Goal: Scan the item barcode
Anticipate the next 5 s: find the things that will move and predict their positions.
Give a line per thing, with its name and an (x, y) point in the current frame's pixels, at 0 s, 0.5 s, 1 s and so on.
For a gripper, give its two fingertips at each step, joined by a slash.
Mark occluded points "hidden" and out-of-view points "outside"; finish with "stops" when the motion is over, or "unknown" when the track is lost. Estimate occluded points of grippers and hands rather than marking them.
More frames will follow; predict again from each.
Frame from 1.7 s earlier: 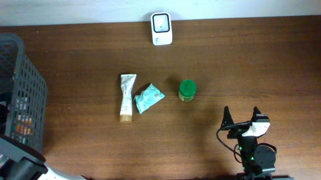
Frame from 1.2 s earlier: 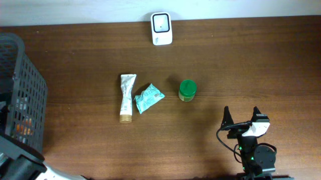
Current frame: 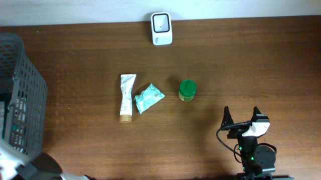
small orange packet: hidden hidden (120, 72) (111, 102) (123, 104) (119, 103) stops
green and white flat package: (4, 123) (4, 123) (4, 123) (4, 123) (4, 123) (4, 123) (4, 123) (4, 123) (4, 123) (4, 118) (3, 116)
left gripper: outside outside (121, 63)/(119, 77) (114, 95)/(110, 105) (124, 96)/(120, 105) (123, 76)/(122, 89) outside outside outside outside outside

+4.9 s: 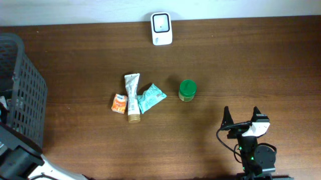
small orange packet: (119, 103) (119, 103) (119, 103) (119, 103) (120, 103) (120, 103) (122, 103) (134, 103) (140, 102) stops
white tube with gold cap: (133, 98) (133, 98) (133, 98) (133, 98) (133, 98) (133, 98) (133, 98) (144, 98) (150, 98) stops
light teal wipes packet: (151, 98) (151, 98) (151, 98) (151, 98) (151, 98) (151, 98) (151, 98) (160, 97) (167, 97) stops
green and white flat package: (3, 116) (3, 115) hidden (43, 59) (60, 69) (91, 88) (110, 100) (122, 100) stops
left gripper: outside outside outside (51, 42)/(52, 57) (69, 53)/(69, 65) (102, 71)/(101, 81) (122, 85)/(120, 94) (133, 88)/(130, 97) (134, 77)/(133, 89) (134, 45)/(133, 60) (129, 20)/(128, 35)

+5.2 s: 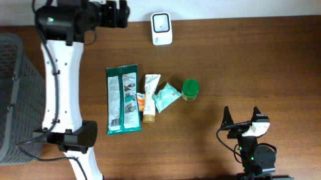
jar with green lid: (190, 90) (190, 90) (190, 90) (190, 90) (190, 90) (190, 90) (191, 90) (197, 88) (205, 85) (204, 86) (203, 87)
left gripper: (127, 8)/(126, 24) (97, 7)/(95, 23) stops
right gripper: (226, 107)/(256, 107) (221, 109)/(249, 106) (223, 119)/(223, 96) (207, 93)/(205, 75) (191, 88)/(187, 72) (188, 92)/(181, 78) (192, 94)/(184, 82) (204, 89)/(190, 83) (211, 88)/(199, 76) (209, 90)/(197, 78) (207, 91)/(195, 79)

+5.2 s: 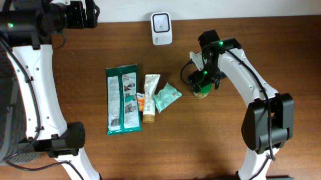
jar with green lid: (203, 87) (203, 87) (203, 86) (188, 80) (183, 63) (184, 57) (186, 46) (179, 33) (170, 20) (164, 11) (165, 31)
right gripper: (207, 92)/(194, 80) (206, 92)/(195, 81) (208, 88)/(196, 80) (195, 81)/(186, 73) (190, 65)/(187, 58) (188, 61)/(186, 50) (185, 54)/(185, 40) (177, 41)/(181, 29) (168, 27)/(175, 17) (161, 17)/(171, 10) (161, 36)/(171, 26)

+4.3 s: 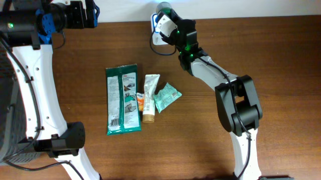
light teal wipes packet: (167, 97) (167, 97) (167, 97) (167, 97) (167, 97) (167, 97) (167, 97) (167, 97) (167, 97) (168, 98) (174, 96)
jar with green lid: (165, 12) (165, 23) (166, 42) (185, 71) (214, 69) (240, 64) (240, 72) (243, 76) stops
right gripper: (162, 18)/(172, 10) (161, 29)/(171, 20) (160, 48)/(171, 36) (186, 77)/(181, 64) (216, 75)/(209, 63) (241, 70)/(236, 57) (241, 75)/(236, 61) (236, 66)/(235, 52) (189, 72)/(187, 63) (157, 96)/(150, 87) (169, 102)/(163, 95)

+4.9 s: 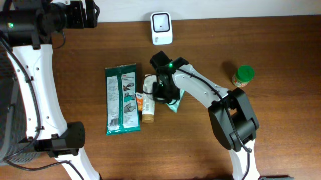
light teal wipes packet: (173, 98) (177, 90) (177, 90) (178, 91) (178, 93) (185, 86) (196, 81) (201, 86) (201, 87) (193, 62) (182, 25)
right gripper: (165, 102)/(158, 96) (186, 100)/(183, 92) (186, 97)/(183, 91) (185, 94)/(183, 89) (185, 93)/(183, 89) (192, 86)/(191, 83) (202, 82)/(201, 78) (207, 87)/(206, 83) (206, 88)/(206, 84) (197, 63)/(197, 59) (184, 26)/(184, 22)

